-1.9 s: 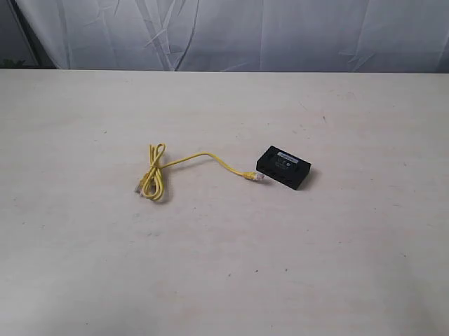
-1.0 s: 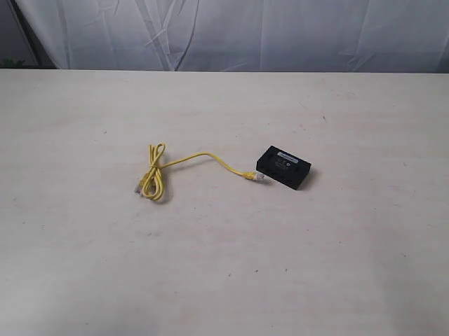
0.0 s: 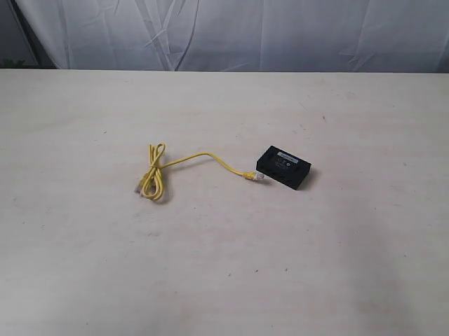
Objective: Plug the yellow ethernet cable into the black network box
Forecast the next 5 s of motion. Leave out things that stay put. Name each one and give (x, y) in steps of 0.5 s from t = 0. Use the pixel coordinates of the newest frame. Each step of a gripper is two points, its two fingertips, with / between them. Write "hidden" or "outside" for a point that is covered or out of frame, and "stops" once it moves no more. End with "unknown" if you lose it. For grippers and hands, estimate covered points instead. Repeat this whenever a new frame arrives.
robot's right gripper: outside outside (416, 107)/(416, 107) (389, 118)/(389, 118) (371, 94)/(371, 94) (351, 117)/(351, 117) (345, 130)/(345, 130) (306, 129)/(306, 129) (291, 146)/(291, 146) (293, 159)/(293, 159) (293, 155)/(293, 155)

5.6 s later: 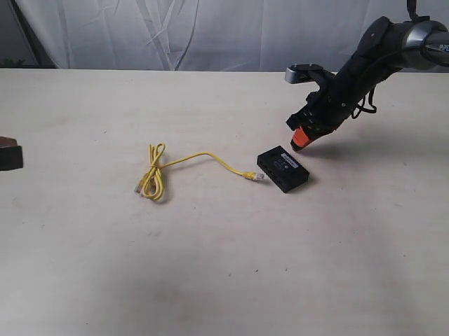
yellow ethernet cable: (173, 171) (173, 171) (173, 171) (173, 171) (173, 171) (173, 171) (173, 171) (170, 172) (157, 182) (154, 197) (165, 210)
robot's left gripper: (12, 152)/(12, 152) (111, 143)/(111, 143) (200, 154)/(201, 154) (232, 161)/(232, 162) (235, 170)/(236, 176) (243, 159)/(244, 184) (251, 167)/(249, 191) (253, 173)/(251, 194) (236, 173)/(236, 179) (217, 161)/(219, 167) (230, 171)/(232, 177)
robot's right gripper: (293, 148)/(293, 148) (293, 146)/(293, 146) (293, 147)/(293, 147) (293, 149)/(293, 149) (290, 154)/(290, 154) (296, 160)/(296, 160) (298, 166)/(298, 166) (298, 166)/(298, 166) (298, 166)/(298, 166) (296, 165)/(296, 165) (295, 164)/(295, 164)

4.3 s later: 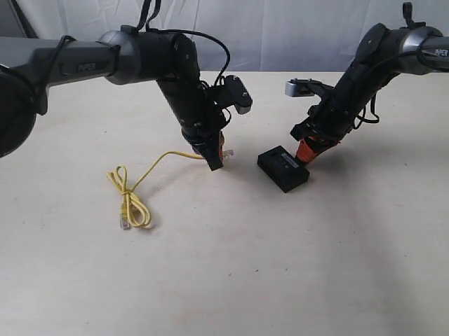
yellow ethernet cable: (148, 188) (162, 210) (170, 210) (177, 209) (177, 209) (178, 207) (180, 206) (182, 205) (183, 205) (184, 204) (186, 202)
robot's left gripper: (218, 159)/(220, 164) (226, 170)/(229, 176) (240, 172)/(243, 178) (247, 174)/(250, 180) (244, 175)/(247, 181) (244, 171)/(248, 177) (241, 165)/(243, 171) (245, 166)/(248, 172) (250, 168)/(252, 175) (250, 166)/(252, 173) (251, 162)/(254, 168)
robot's right gripper: (298, 165)/(298, 165) (296, 164)/(296, 164) (292, 163)/(292, 163) (292, 164)/(292, 164) (291, 164)/(291, 164) (291, 163)/(291, 163) stops

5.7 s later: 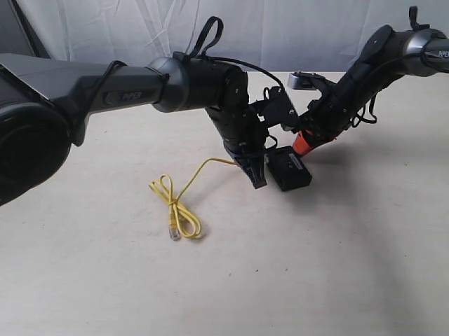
yellow ethernet cable: (189, 200) (189, 203) (189, 203) (190, 202) (192, 202) (193, 202) (206, 217) (244, 262) stops
black network box: (288, 168) (290, 169) (290, 169) (291, 167) (292, 166) (291, 166) (284, 168) (279, 173) (275, 172) stops
robot's left gripper: (258, 164)/(261, 170) (259, 169)/(262, 175) (259, 168)/(262, 175) (261, 167)/(263, 173) (262, 166)/(265, 172) (263, 166)/(265, 172) (262, 154)/(275, 183) (235, 143)/(251, 172) (187, 119)/(187, 119) (103, 117)/(104, 118) (56, 86)/(57, 87)
robot's right gripper: (289, 157)/(289, 157) (288, 157)/(288, 157) (288, 157)/(288, 157) (289, 154)/(289, 154) (288, 156)/(288, 156) (287, 155)/(287, 155) (276, 153)/(276, 153) (275, 152)/(275, 152) (369, 67)/(369, 67) (421, 36)/(421, 36) outside

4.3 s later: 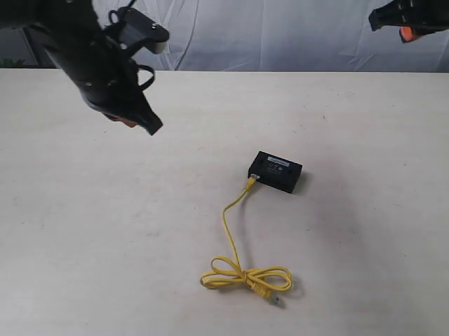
robot's left gripper: (135, 123)/(135, 123) (74, 97)/(74, 97) (24, 79)/(25, 79) outside outside outside outside outside stops
robot's right gripper: (405, 40)/(405, 40) outside outside outside outside outside outside outside outside outside outside

